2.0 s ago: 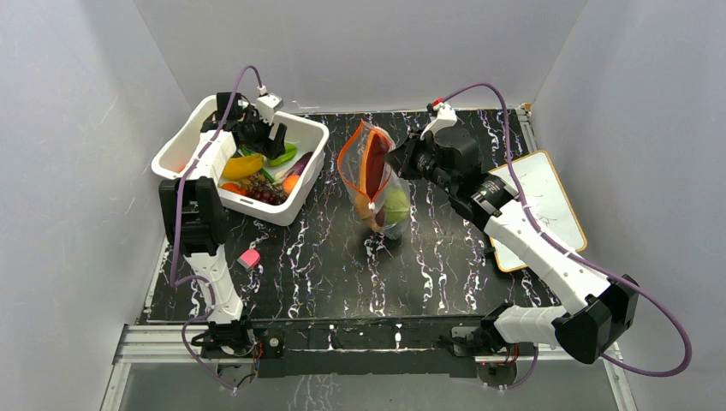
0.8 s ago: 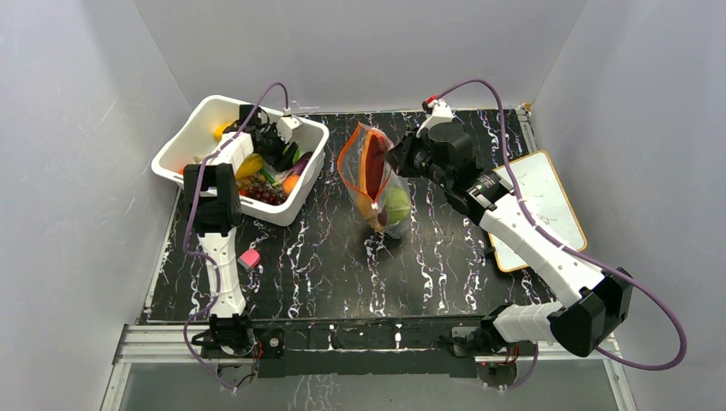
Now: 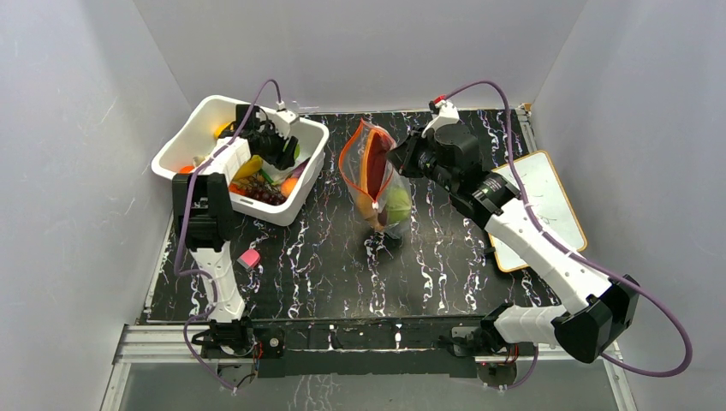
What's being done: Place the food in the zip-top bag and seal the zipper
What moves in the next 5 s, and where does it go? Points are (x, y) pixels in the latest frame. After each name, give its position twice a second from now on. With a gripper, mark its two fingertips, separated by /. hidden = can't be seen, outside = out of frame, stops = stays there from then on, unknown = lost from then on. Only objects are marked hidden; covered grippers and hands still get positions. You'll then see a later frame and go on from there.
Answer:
clear zip-top bag with orange zipper: (377, 179) (378, 183) (371, 179) (370, 180) (369, 178) (371, 177) (368, 179) (370, 179) (362, 176) (373, 176) (364, 180)
light green starfruit: (288, 150) (288, 134) (308, 132) (342, 133) (357, 149) (357, 174) (354, 180) (356, 182) (359, 190) (376, 191) (362, 197)
robot's left gripper: (284, 154)/(294, 163) (282, 137)/(295, 143) (301, 133)/(312, 132) (343, 138)/(352, 136) (357, 156)/(366, 154) (351, 159)/(366, 156) (324, 154)/(345, 154) (333, 170)/(337, 170) (359, 154)/(359, 154) (358, 160)/(358, 160) (338, 160)/(361, 162)

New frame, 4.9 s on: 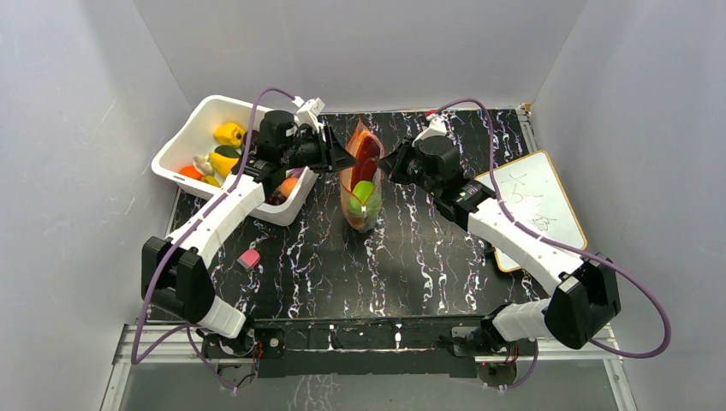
clear zip-top bag with orange zipper: (362, 178) (370, 185) (373, 188) (374, 189) (376, 191) (378, 192) (377, 190) (375, 188) stops
dark purple plum: hidden hidden hidden hidden hidden (253, 141) (253, 141) (253, 141) (254, 135) (256, 133) (272, 135)
robot's left gripper: (351, 162)/(358, 162) (325, 145)/(352, 148) (267, 135)/(294, 134) (232, 135)/(253, 133) (232, 136)/(253, 133) (238, 134)/(258, 132) (249, 138)/(264, 137) (250, 141)/(264, 139) (245, 127)/(259, 124) (248, 134)/(262, 130) (276, 130)/(287, 128)
robot's right gripper: (379, 161)/(379, 161) (384, 165)/(384, 165) (389, 169)/(389, 169) (391, 169)/(391, 169) (389, 172)/(389, 172) (387, 167)/(387, 167) (384, 163)/(384, 163) stops

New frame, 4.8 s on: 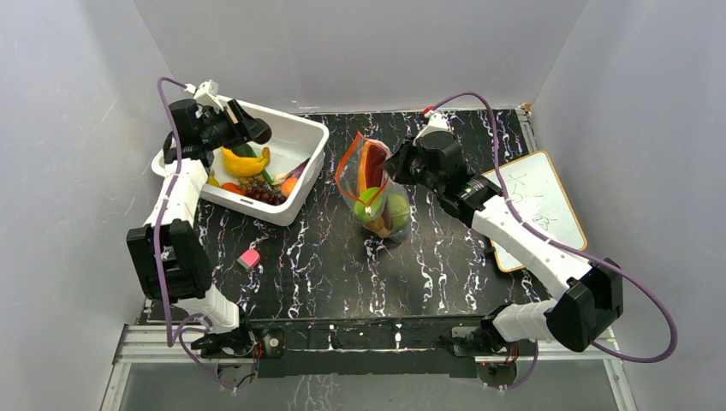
clear zip-top bag with orange zipper: (373, 187) (369, 184) (370, 184) (369, 185) (367, 186) (368, 187) (369, 185) (357, 179) (360, 182) (370, 191) (372, 193)
dark purple plum: (260, 132) (297, 141) (329, 155) (351, 168) (354, 176) (351, 179) (354, 178) (360, 175) (362, 179) (359, 185) (358, 186)
robot's left gripper: (253, 131)/(266, 126) (293, 137)/(304, 136) (330, 154)/(336, 153) (352, 166)/(360, 166) (348, 166)/(364, 166) (324, 162)/(346, 166) (330, 178)/(337, 179) (350, 168)/(350, 168) (344, 172)/(345, 173) (325, 159)/(349, 163) (287, 137)/(317, 136)

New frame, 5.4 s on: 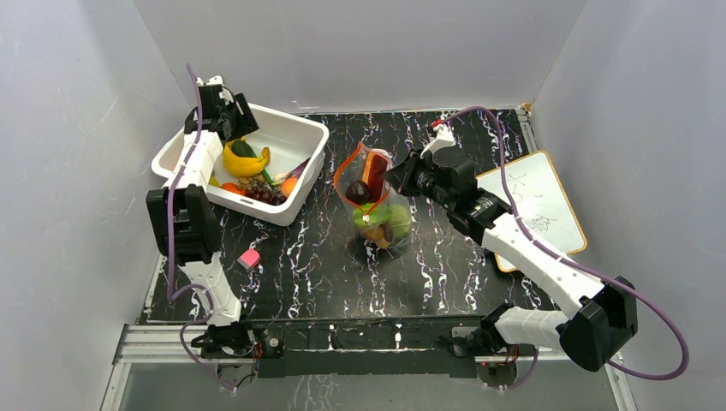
dark green avocado: (243, 150) (243, 150) (243, 150) (244, 149) (245, 149) (246, 149) (246, 149) (248, 146) (250, 137) (261, 132) (294, 136)
robot's left gripper: (237, 132)/(255, 125) (229, 138)/(247, 131) (230, 148)/(247, 141) (234, 150)/(248, 144) (240, 145)/(249, 142) (240, 148)/(257, 141) (247, 148)/(259, 144) (248, 144)/(260, 139) (242, 125)/(256, 121) (264, 120)/(275, 115) (310, 135)/(319, 131)

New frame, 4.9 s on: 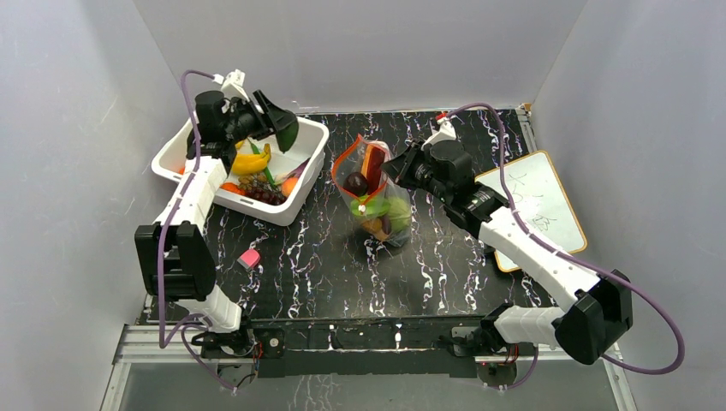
dark purple plum: (356, 184) (353, 183) (351, 182) (348, 182) (346, 182) (345, 181) (349, 173) (352, 169) (355, 168) (357, 171) (359, 174)
dark green avocado: (286, 132) (319, 149) (346, 163) (358, 172) (362, 178) (361, 178) (365, 171) (368, 167) (370, 166) (372, 169) (373, 173)
robot's left gripper: (286, 121)/(295, 117) (326, 143)/(333, 139) (355, 151)/(360, 147) (358, 158)/(365, 152) (357, 165)/(369, 157) (348, 160)/(361, 158) (341, 175)/(350, 179) (346, 193)/(352, 196) (357, 193)/(359, 193) stops

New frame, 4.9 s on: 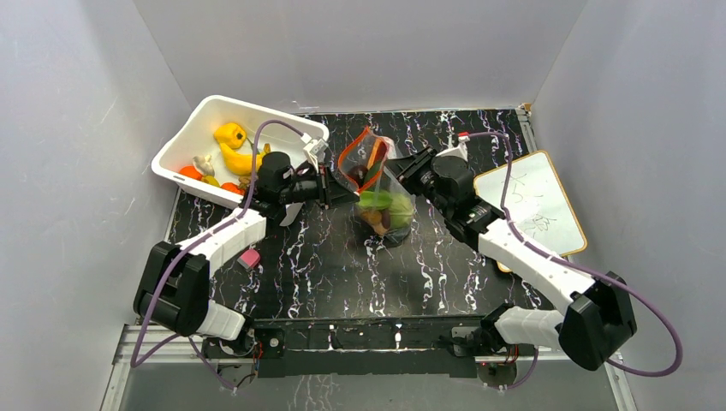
clear zip-top bag with orange zipper: (377, 187) (366, 192) (356, 207) (361, 213) (365, 217) (366, 214) (365, 210) (372, 204) (370, 209) (367, 222) (365, 227)
light green starfruit: (375, 200) (371, 198) (361, 201) (363, 210) (364, 216) (366, 210) (371, 203) (372, 199) (368, 203) (366, 216) (363, 222)
dark green avocado: (373, 173) (371, 180) (369, 191) (374, 201) (379, 209) (382, 205) (387, 197) (388, 199) (385, 203) (384, 214) (382, 220)
robot's left gripper: (360, 198)/(360, 198) (360, 193)/(361, 193) (364, 181)/(364, 181) (359, 198)/(359, 198) (358, 201)/(358, 201) (357, 196)/(358, 199) (348, 171)/(353, 186) (361, 176)/(364, 186) (367, 176)/(368, 183) (367, 185)/(367, 185) (365, 200)/(365, 200)
robot's right gripper: (387, 162)/(389, 163) (384, 176)/(399, 169) (396, 186)/(406, 168) (376, 202)/(381, 183) (363, 201)/(363, 179) (361, 195)/(361, 195) (375, 182)/(375, 182) (375, 180)/(375, 180) (373, 181)/(373, 181) (372, 183)/(373, 181) (372, 191)/(378, 173)

